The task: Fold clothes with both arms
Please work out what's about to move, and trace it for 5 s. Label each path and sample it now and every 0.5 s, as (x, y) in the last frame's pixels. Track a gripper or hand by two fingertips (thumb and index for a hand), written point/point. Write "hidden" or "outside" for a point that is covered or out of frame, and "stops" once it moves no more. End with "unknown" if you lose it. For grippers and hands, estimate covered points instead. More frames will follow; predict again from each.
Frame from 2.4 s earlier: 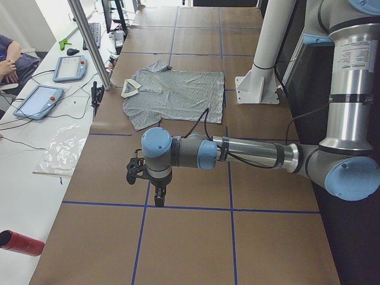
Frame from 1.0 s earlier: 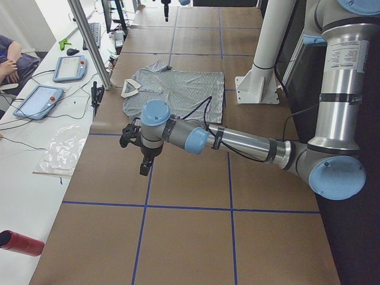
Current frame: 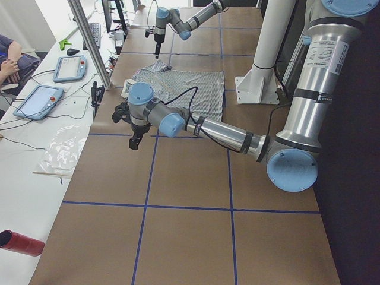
person's left hand: (9, 77)/(12, 83) (9, 78)/(12, 83) (9, 78)/(12, 83) (9, 78)/(12, 83) (8, 73)/(7, 79) (7, 70)/(5, 76) stops
robot's left gripper: (136, 148)/(145, 133) (136, 149)/(145, 134) (136, 150)/(145, 134) (136, 152)/(145, 137) (136, 152)/(145, 137) (135, 152)/(144, 136) (135, 151)/(144, 136) (135, 150)/(144, 134) (132, 146)/(140, 130) (133, 131)/(138, 118) (131, 133)/(134, 120)
robot's right gripper: (157, 59)/(159, 54) (158, 64)/(159, 58) (158, 65)/(159, 59) (158, 64)/(158, 62) (156, 63)/(156, 63) (154, 67)/(154, 67) (150, 74)/(150, 74) (147, 74)/(147, 73) (147, 75)/(149, 72) (153, 71)/(156, 65) (162, 62)/(164, 56)

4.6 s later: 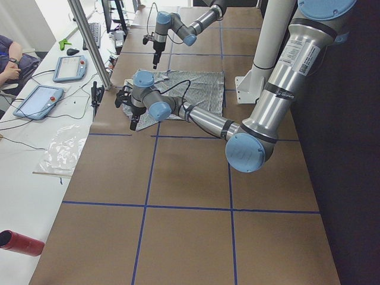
robot's left gripper: (133, 130)/(138, 117) (132, 133)/(135, 120) (134, 134)/(136, 122) (136, 133)/(138, 122) (138, 133)/(140, 122) (138, 131)/(139, 124) (138, 122)/(138, 121) (138, 102)/(138, 102) (141, 93)/(141, 93) (143, 94)/(142, 88) (147, 94)/(146, 82)
robot's right gripper: (155, 70)/(158, 64) (162, 61)/(165, 56) (163, 61)/(165, 56) (163, 61)/(166, 56) (163, 61)/(165, 56) (163, 61)/(165, 56) (163, 61)/(165, 56) (163, 60)/(166, 55) (165, 59)/(167, 54) (165, 59)/(167, 54) (167, 60)/(170, 56)

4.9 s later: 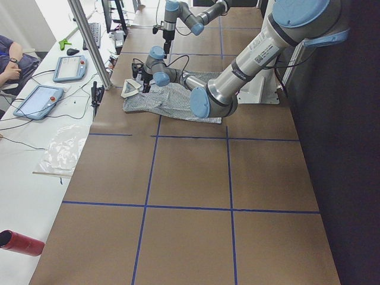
robot's left gripper: (144, 93)/(143, 82) (157, 99)/(158, 87) (165, 103)/(166, 90) (165, 104)/(167, 91) (165, 104)/(167, 91) (165, 105)/(167, 92) (165, 104)/(167, 92) (165, 105)/(167, 92) (165, 105)/(167, 92) (166, 107)/(167, 94) (186, 118)/(183, 105)
robot's right gripper: (166, 60)/(168, 55) (180, 64)/(183, 59) (204, 70)/(207, 65) (217, 74)/(220, 69) (219, 75)/(222, 70) (220, 75)/(222, 71) (220, 75)/(222, 71) (220, 76)/(222, 72) (221, 74)/(221, 74) (221, 73)/(221, 73) (221, 71)/(221, 71)

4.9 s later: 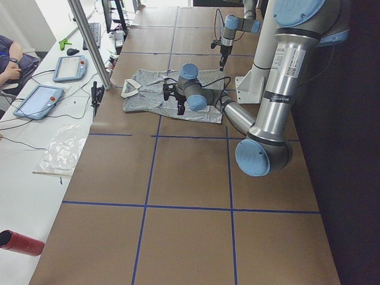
striped polo shirt: (175, 95) (175, 95) (175, 95) (175, 94) (175, 94) (175, 94) (175, 94) (175, 93) (175, 93) (180, 92) (188, 90)
robot's left gripper: (179, 114)/(177, 101) (202, 126)/(197, 113) (214, 125)/(207, 114) (216, 124)/(210, 113) (221, 126)/(214, 116) (222, 126)/(215, 117) (221, 126)/(216, 118) (219, 122)/(218, 121) (219, 117)/(219, 116) (223, 107)/(223, 107) (236, 97)/(236, 96)
robot's right gripper: (221, 72)/(221, 71) (221, 71)/(221, 71) (220, 70)/(220, 70) (220, 70)/(220, 70) (220, 70)/(220, 70) (220, 70)/(220, 70) (220, 70)/(220, 69) (220, 70)/(220, 70) (220, 69)/(220, 69) (219, 65)/(219, 65) (225, 58)/(225, 58)

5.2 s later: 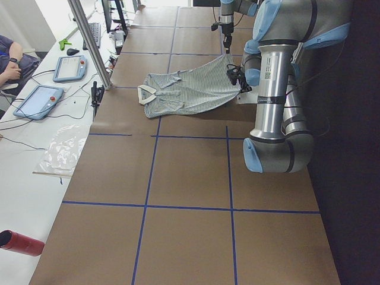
striped polo shirt: (190, 90) (192, 91) (189, 93) (182, 94) (178, 95) (177, 96) stops
person's left hand: (7, 69)/(4, 75) (7, 69)/(4, 75) (7, 72)/(6, 77) (8, 75)/(10, 81) (8, 77)/(11, 83) stops
robot's left gripper: (242, 93)/(241, 93) (246, 90)/(246, 89) (224, 89)/(224, 89) (193, 97)/(192, 96) (173, 106)/(173, 106) (163, 115)/(163, 115) (161, 114)/(161, 113) (161, 112)/(161, 112) (159, 113)/(157, 105) (160, 113)/(157, 100) (160, 109)/(157, 96)
robot's right gripper: (228, 54)/(228, 54) (227, 53)/(227, 53) (201, 55)/(201, 55) (176, 56)/(176, 56) (160, 64)/(160, 64) (155, 65)/(155, 65) (152, 65)/(152, 65) (152, 66)/(152, 66) (152, 67)/(154, 64) (167, 66)/(169, 62) (183, 70)/(184, 66)

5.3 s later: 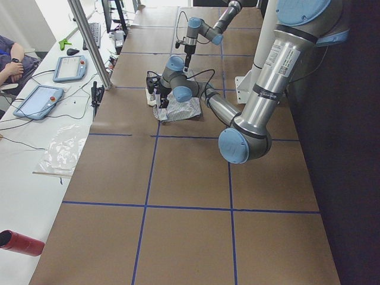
striped polo shirt: (175, 97) (175, 97) (175, 96) (181, 91) (193, 80) (196, 78) (199, 77) stops
robot's left gripper: (161, 108)/(158, 95) (161, 107)/(158, 94) (161, 106)/(158, 93) (161, 106)/(158, 93) (161, 105)/(158, 92) (166, 101)/(163, 88) (201, 95)/(194, 84) (225, 99)/(216, 91) (226, 100)/(217, 92) (224, 100)/(215, 91) (222, 100)/(214, 92)
robot's right gripper: (186, 72)/(187, 69) (188, 73)/(189, 71) (190, 72)/(190, 72) (198, 67)/(198, 67) (216, 58)/(216, 58) (226, 54)/(226, 53) (216, 53)/(215, 50) (205, 52)/(205, 49) stops

